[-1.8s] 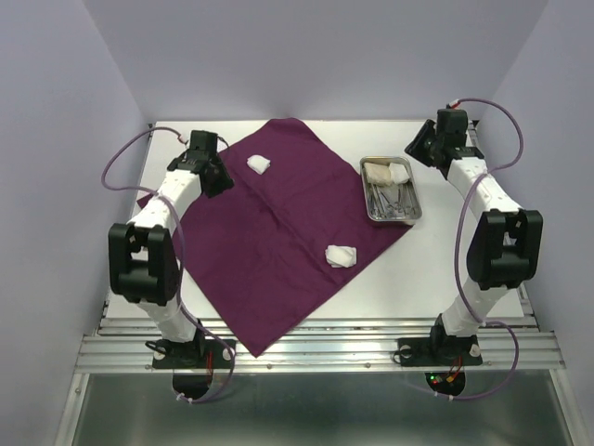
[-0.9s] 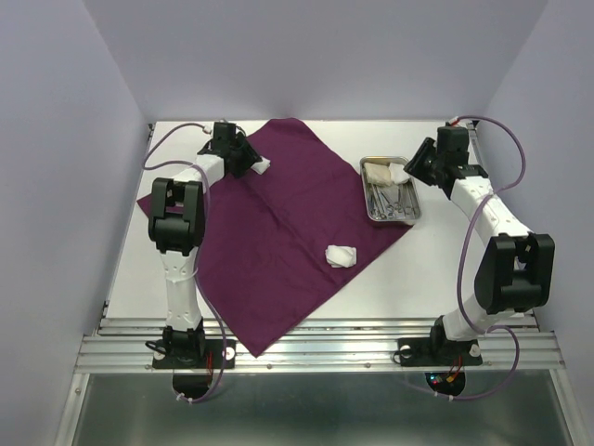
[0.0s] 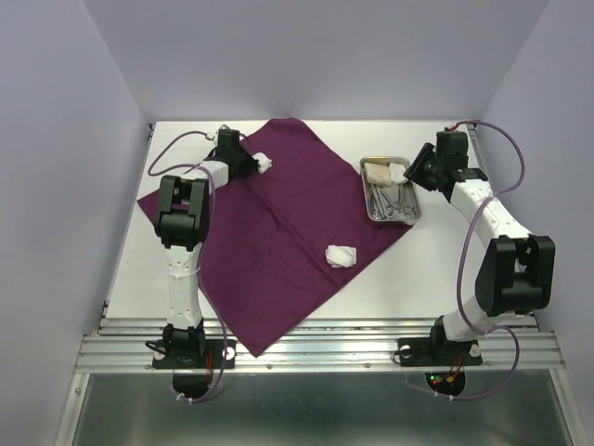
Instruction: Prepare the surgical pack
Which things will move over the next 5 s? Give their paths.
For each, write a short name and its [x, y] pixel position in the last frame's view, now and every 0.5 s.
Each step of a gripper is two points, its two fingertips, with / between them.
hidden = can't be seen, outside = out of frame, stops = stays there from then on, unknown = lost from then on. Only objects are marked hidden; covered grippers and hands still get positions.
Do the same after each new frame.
small white gauze pad: [261, 164] [264, 165] [267, 166] [282, 173] [311, 207] [310, 221] stops
left gripper: [257, 169]/[259, 163] [259, 169]/[261, 164] [262, 170]/[263, 166] [276, 176]/[278, 172] [304, 208]/[306, 205] [303, 222]/[306, 219] [293, 217]/[306, 216] [274, 199]/[291, 196] [259, 189]/[277, 183] [255, 190]/[274, 185] [255, 191]/[274, 187]
right gripper: [404, 175]/[417, 184] [402, 176]/[415, 185] [400, 177]/[413, 186] [382, 184]/[395, 191] [366, 210]/[379, 214] [359, 216]/[373, 219] [335, 239]/[346, 249] [326, 256]/[335, 269] [324, 263]/[335, 278] [322, 263]/[334, 279] [320, 261]/[332, 277]

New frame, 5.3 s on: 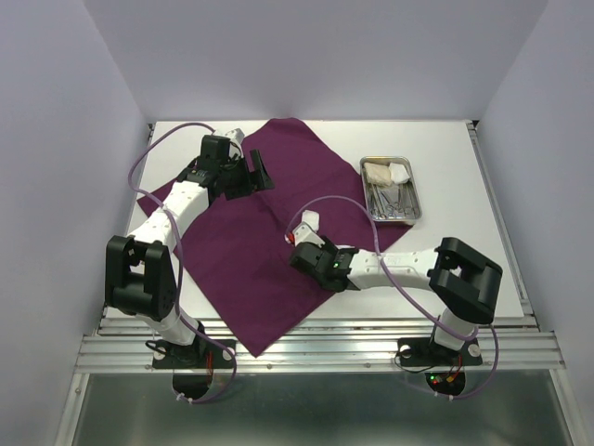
crumpled white gauze pad: [341, 256] [341, 256] [341, 256] [338, 252] [335, 249] hidden hidden [321, 251] stops
right gripper: [318, 259]/[329, 275] [320, 256]/[330, 271] [325, 255]/[331, 268] [326, 253]/[329, 259] [319, 249]/[323, 255] [312, 246]/[317, 253] [316, 240]/[326, 244] [322, 238]/[339, 234] [316, 250]/[335, 244] [315, 254]/[331, 249] [321, 253]/[329, 250]

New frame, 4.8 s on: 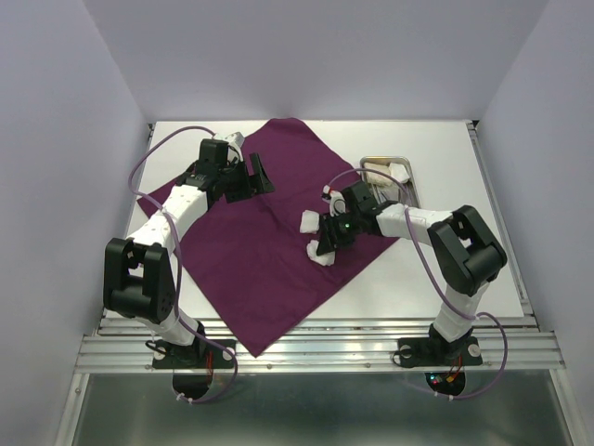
crumpled white gauze pad: [321, 253] [326, 250] [342, 240] [342, 242] [342, 244] [342, 245] [342, 246] [335, 238] [327, 227] [319, 216] [316, 215]
right gripper: [317, 255]/[328, 251] [326, 251]/[330, 249] [341, 239]/[345, 241] [340, 240]/[348, 243] [339, 242]/[351, 245] [339, 244]/[352, 247] [340, 246]/[346, 248] [334, 237]/[339, 240] [326, 226]/[331, 230] [319, 215]/[323, 219] [314, 214]/[318, 218]

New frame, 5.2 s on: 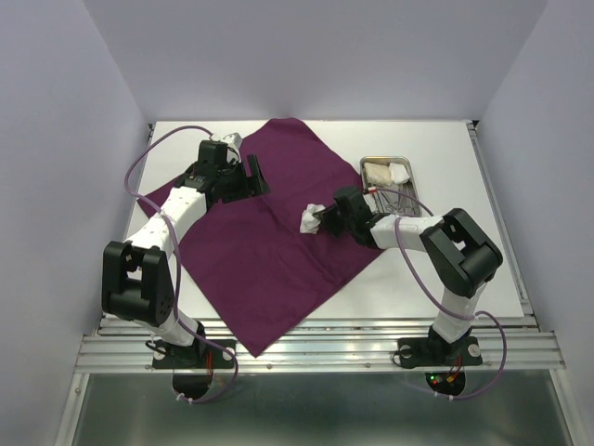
left gripper: [251, 196]/[270, 191] [250, 197]/[269, 193] [249, 198]/[268, 194] [249, 198]/[268, 194] [249, 198]/[268, 194] [252, 199]/[271, 195] [267, 202]/[282, 199] [293, 208]/[298, 206] [305, 214]/[310, 212] [302, 212]/[309, 210] [296, 204]/[309, 200]

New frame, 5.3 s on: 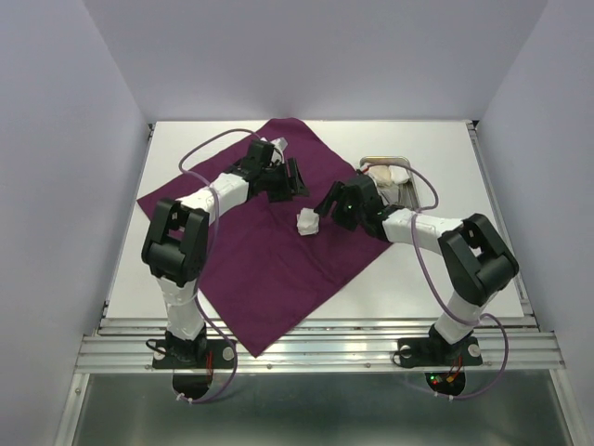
small white gauze pad: [309, 224] [309, 224] [308, 223] [307, 223] [311, 217] [317, 207] [350, 196] [377, 198] [379, 207] stops
crumpled white gauze pad: [308, 221] [308, 221] [306, 221] [306, 220] [310, 214] [317, 203] [350, 192] [377, 193] [379, 205] stops
left gripper: [292, 198]/[309, 194] [286, 186]/[303, 181] [284, 184]/[301, 180] [283, 184]/[300, 180] [279, 182]/[295, 177] [272, 178]/[287, 173] [266, 175]/[282, 169] stops
right gripper: [316, 210]/[332, 219] [305, 215]/[323, 228] [299, 214]/[317, 230] [302, 217]/[312, 228] [310, 214]/[315, 219] [317, 204]/[322, 208] [350, 192]/[355, 197] [376, 194]/[381, 198] [374, 207]/[380, 210] [374, 205]/[387, 213] [380, 201]/[390, 207]

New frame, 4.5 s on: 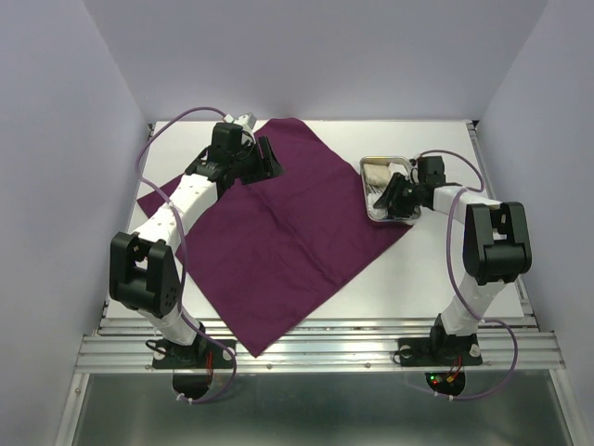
small white gauze pad: [379, 207] [379, 207] [379, 207] [379, 207] [378, 208] [379, 208] [380, 207] [380, 207] [381, 207] [381, 207] [377, 195]
left gripper: [266, 177]/[282, 172] [266, 177]/[283, 172] [267, 178]/[283, 172] [267, 179]/[284, 173] [267, 179]/[284, 174] [267, 179]/[283, 174] [261, 182]/[276, 176] [250, 182]/[265, 177] stops
right gripper: [374, 205]/[387, 213] [380, 201]/[390, 207] [383, 200]/[388, 204] [380, 202]/[385, 205] [375, 204]/[379, 206] [374, 197]/[380, 199] [378, 186]/[388, 191] [388, 189]/[401, 195] [399, 189]/[412, 195] [407, 190]/[414, 192] [409, 190]/[415, 193]

